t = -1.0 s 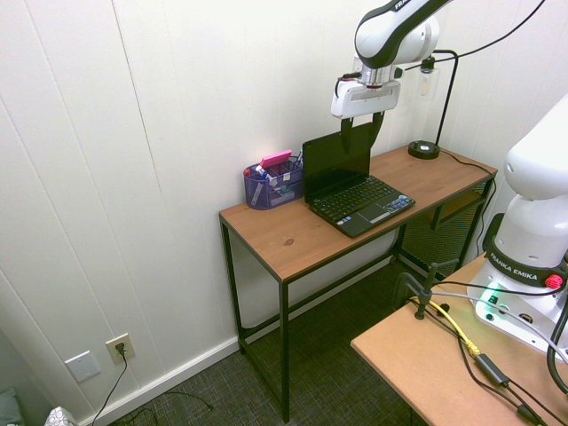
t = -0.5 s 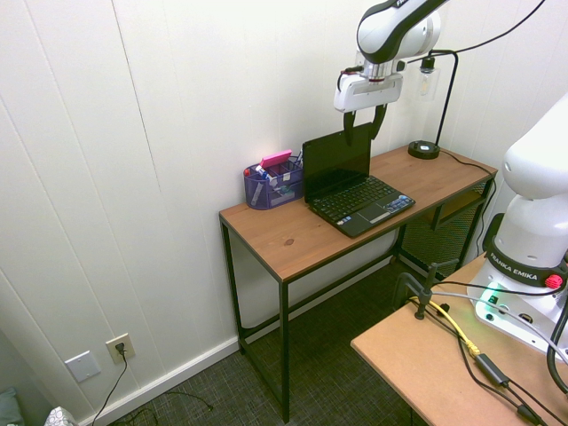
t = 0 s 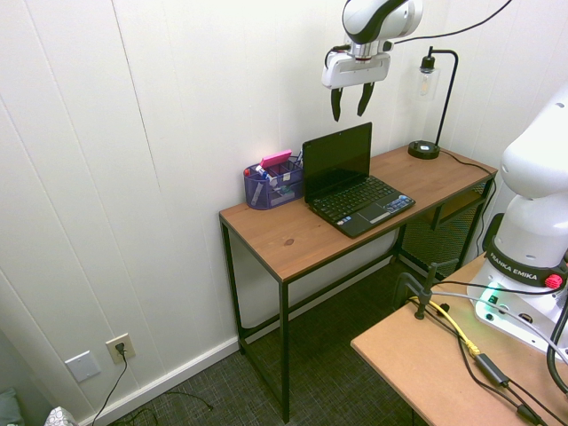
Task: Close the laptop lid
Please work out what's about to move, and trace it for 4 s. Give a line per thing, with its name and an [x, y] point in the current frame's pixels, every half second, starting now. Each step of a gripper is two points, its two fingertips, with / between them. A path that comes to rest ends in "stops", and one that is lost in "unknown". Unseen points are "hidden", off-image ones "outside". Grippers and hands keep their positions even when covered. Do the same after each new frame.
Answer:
black laptop: [351, 181] [351, 181] [351, 181] [351, 181] [351, 181] [351, 181] [352, 182] [354, 185] [359, 197]
robot gripper: [336, 122]/[359, 116] [324, 132]/[346, 127] [311, 143]/[333, 138] [315, 146]/[329, 143] [321, 148]/[329, 146] [329, 150]/[332, 149] [335, 153]/[338, 152] [341, 160]/[343, 160] [349, 180]/[352, 179]

